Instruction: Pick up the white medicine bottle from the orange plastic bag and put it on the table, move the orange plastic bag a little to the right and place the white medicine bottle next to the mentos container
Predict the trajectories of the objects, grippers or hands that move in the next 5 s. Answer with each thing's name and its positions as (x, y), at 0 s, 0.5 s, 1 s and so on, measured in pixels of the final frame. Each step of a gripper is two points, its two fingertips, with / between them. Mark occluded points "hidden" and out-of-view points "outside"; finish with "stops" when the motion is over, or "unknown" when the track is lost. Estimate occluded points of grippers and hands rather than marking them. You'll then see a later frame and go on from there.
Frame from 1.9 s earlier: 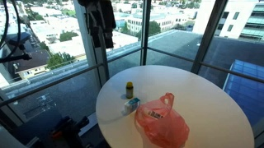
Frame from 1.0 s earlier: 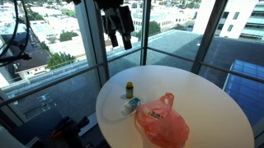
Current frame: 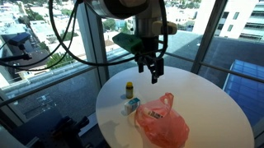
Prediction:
gripper: (153, 83)/(142, 73) (152, 93)/(141, 82) (154, 96)/(143, 85) (157, 105)/(145, 94) (154, 111)/(142, 99) (154, 117)/(143, 104) (158, 126)/(147, 111) (159, 137)/(149, 120) (158, 141)/(148, 124) (161, 134)/(151, 118) (166, 133)/(155, 117)

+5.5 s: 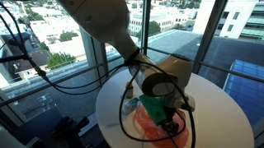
white medicine bottle: hidden hidden hidden (165, 116) (161, 107) (152, 104) (141, 105) (132, 108) (130, 112) (133, 117) (136, 123)
orange plastic bag: (162, 125) (162, 126) (162, 126) (163, 123) (164, 120) (164, 120) (164, 121) (164, 121) stops
gripper: (166, 137)/(155, 121) (165, 140)/(155, 124) (164, 137)/(158, 126) (166, 125)/(159, 116) (162, 113)/(156, 104) (149, 110)/(144, 101) (141, 111)/(136, 103) (131, 113)/(126, 105) (128, 116)/(123, 108) (131, 123)/(126, 114) (134, 131)/(129, 122)

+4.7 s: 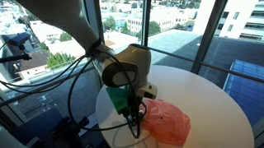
white medicine bottle: (134, 119) (136, 124) (136, 125) (135, 126) (135, 126) (135, 126) (135, 126) (134, 126) (134, 127) (134, 127) (137, 128)
orange plastic bag: (165, 122) (165, 123) (165, 123) (165, 123) (165, 123) (165, 123) (165, 123) (165, 124) (165, 125) (166, 128) (169, 131)
gripper: (133, 126)/(128, 117) (134, 133)/(129, 124) (134, 134)/(129, 124) (136, 134)/(129, 119) (142, 122)/(134, 108) (148, 118)/(140, 104) (158, 127)/(149, 111) (168, 132)/(158, 114) (169, 133)/(164, 125) (174, 134)/(174, 134) (189, 143)/(188, 143)

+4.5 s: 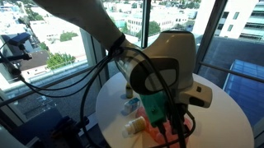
white medicine bottle: (134, 127) (137, 128) (139, 130) stops
orange plastic bag: (166, 128) (169, 131) (173, 133) (176, 136) (178, 136) stops
gripper: (174, 134)/(173, 133) (188, 143)/(188, 142) (198, 146)/(197, 146) outside/(193, 138) (178, 134)/(167, 114) (152, 126)/(145, 108) (147, 128)/(143, 110) (146, 131)/(143, 113) (146, 134)/(145, 116) (144, 140)/(145, 122) (143, 140)/(144, 124)

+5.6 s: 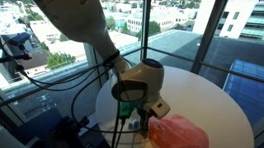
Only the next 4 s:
white medicine bottle: (139, 125) (139, 119) (139, 115) (141, 110) (145, 110) (146, 111) (143, 110) (140, 109) (140, 109)
gripper: (142, 134)/(142, 123) (143, 126)/(142, 116) (143, 123)/(140, 114) (146, 115)/(141, 108) (150, 115)/(144, 108) (151, 119)/(145, 111) (154, 113)/(145, 103) (151, 103)/(142, 91) (145, 95)/(136, 82)

